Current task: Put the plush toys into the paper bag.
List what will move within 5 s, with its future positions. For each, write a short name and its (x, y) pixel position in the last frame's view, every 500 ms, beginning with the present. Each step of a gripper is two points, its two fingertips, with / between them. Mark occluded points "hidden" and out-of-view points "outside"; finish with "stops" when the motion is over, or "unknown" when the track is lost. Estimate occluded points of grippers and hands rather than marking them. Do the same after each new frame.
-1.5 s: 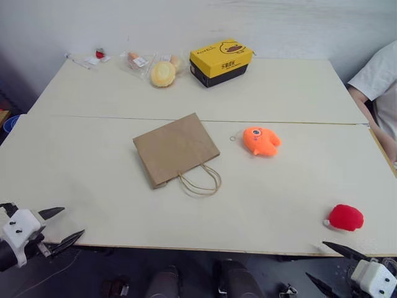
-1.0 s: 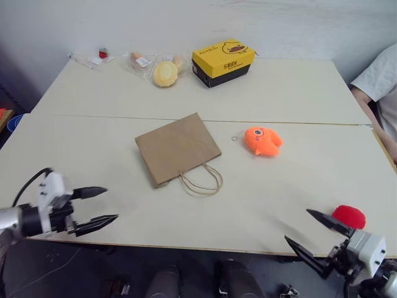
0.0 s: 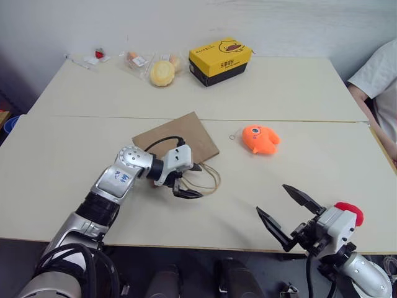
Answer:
brown paper bag: (176, 150) (176, 150) (176, 150) (184, 152) (193, 154) (192, 154) (191, 152) (189, 151) (187, 152) (193, 153) (192, 155)
left gripper: (202, 170)/(204, 196) (204, 177)/(205, 192) (207, 184)/(207, 189) (211, 165)/(212, 169) (217, 142)/(218, 145) (208, 121)/(209, 124) (193, 96)/(195, 99) (179, 71)/(181, 73) (193, 84)/(195, 86) (198, 96)/(200, 98) (204, 109)/(206, 112)
right gripper: (282, 184)/(256, 207) (286, 182)/(258, 203) (289, 179)/(261, 200) (255, 173)/(238, 186) (212, 166)/(210, 169) (205, 167)/(204, 169) (202, 168)/(201, 171) (199, 169)/(198, 172) (209, 162)/(204, 168) (257, 154)/(238, 173) (300, 182)/(273, 201)

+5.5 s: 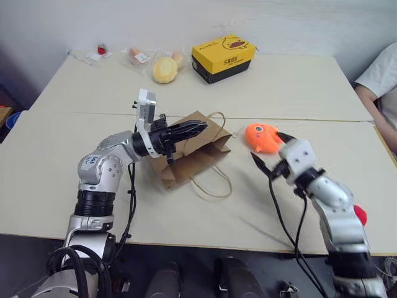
brown paper bag: (189, 150) (189, 150) (187, 149) (189, 153) (187, 153) (186, 154) (184, 150) (188, 154) (194, 154) (201, 156) (199, 155)
orange plush toy: (262, 140) (262, 140) (260, 141) (205, 163) (188, 160) (191, 161) (186, 157) (190, 162) (196, 163) (200, 164) (200, 164)
red plush toy: (346, 217) (346, 217) (346, 217) (346, 217) (346, 217) (346, 217) (346, 217) (346, 217) (346, 217) (354, 222) (309, 199)
left gripper: (206, 122)/(208, 125) (203, 122)/(205, 125) (203, 114)/(205, 117) (210, 113)/(212, 115) (213, 111)/(215, 114) (211, 111)/(213, 113) (207, 116)/(209, 119) (212, 122)/(213, 124) (220, 126)/(221, 129) (221, 130)/(222, 133) (218, 127)/(220, 130)
right gripper: (275, 132)/(251, 152) (268, 133)/(251, 144) (257, 134)/(251, 142) (201, 158)/(198, 166) (181, 154)/(178, 160) (190, 150)/(177, 163) (236, 142)/(221, 171) (396, 230)/(363, 238) (390, 218)/(352, 230) (359, 210)/(339, 217) (311, 191)/(301, 197)

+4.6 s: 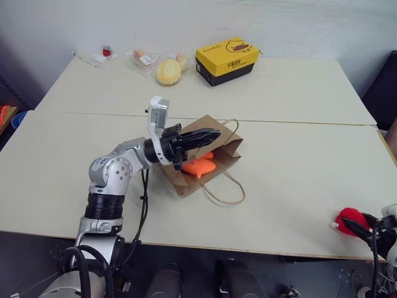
brown paper bag: (200, 156) (198, 155) (197, 154) (196, 155) (194, 159) (192, 162) (193, 161) (195, 160) (200, 157) (218, 144) (221, 137)
orange plush toy: (198, 164) (200, 164) (202, 163) (203, 164) (197, 168) (193, 171) (193, 170) (196, 169) (200, 167) (222, 160) (224, 152)
red plush toy: (352, 222) (299, 193) (245, 164) (212, 147) (213, 153) (213, 157) (213, 158) (216, 155) (221, 151) (237, 135) (237, 126)
left gripper: (220, 130)/(221, 133) (218, 126)/(220, 129) (216, 123)/(218, 125) (215, 120)/(217, 123) (212, 120)/(214, 123) (209, 119)/(211, 121) (208, 115)/(210, 117) (209, 110)/(211, 112) (208, 101)/(210, 103) (202, 81)/(204, 83) (192, 98)/(194, 100)
right gripper: (355, 212)/(341, 218) (300, 186)/(291, 192) (245, 159)/(240, 166) (214, 145)/(210, 154) (230, 155)/(221, 169) (244, 172)/(233, 186) (255, 214)/(254, 215) (227, 190)/(226, 192) (238, 167)/(237, 169) (260, 104)/(258, 106) (247, 92)/(245, 94)

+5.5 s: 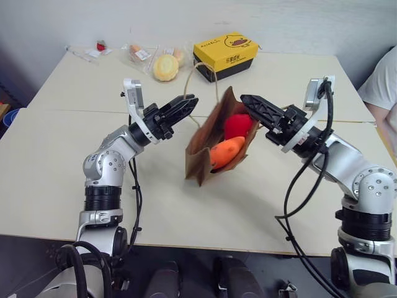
brown paper bag: (221, 137) (218, 136) (218, 136) (217, 135) (214, 134) (213, 132) (213, 129) (222, 136) (229, 175) (230, 196) (228, 194)
orange plush toy: (225, 153) (223, 151) (223, 151) (221, 149) (216, 145) (213, 143) hidden hidden hidden (216, 197) (216, 198)
red plush toy: (238, 127) (235, 125) (234, 125) (234, 125) (231, 123) (230, 122) (229, 117) (241, 121) (252, 169) (254, 200) (253, 200)
left gripper: (194, 95)/(198, 98) (184, 95)/(195, 103) (174, 106)/(186, 117) (169, 126)/(183, 143) (186, 140)/(202, 165) (185, 141)/(205, 162) (188, 138)/(200, 149) (190, 141)/(194, 145) (190, 167)/(193, 171) (187, 172)/(192, 191) (164, 167)/(167, 195)
right gripper: (243, 95)/(241, 97) (251, 122)/(248, 128) (253, 150)/(250, 158) (236, 163)/(235, 168) (212, 158)/(210, 160) (202, 157)/(201, 160) (206, 159)/(205, 161) (242, 177)/(241, 178) (291, 202)/(290, 204) (310, 206)/(308, 209) (316, 194)/(309, 208)

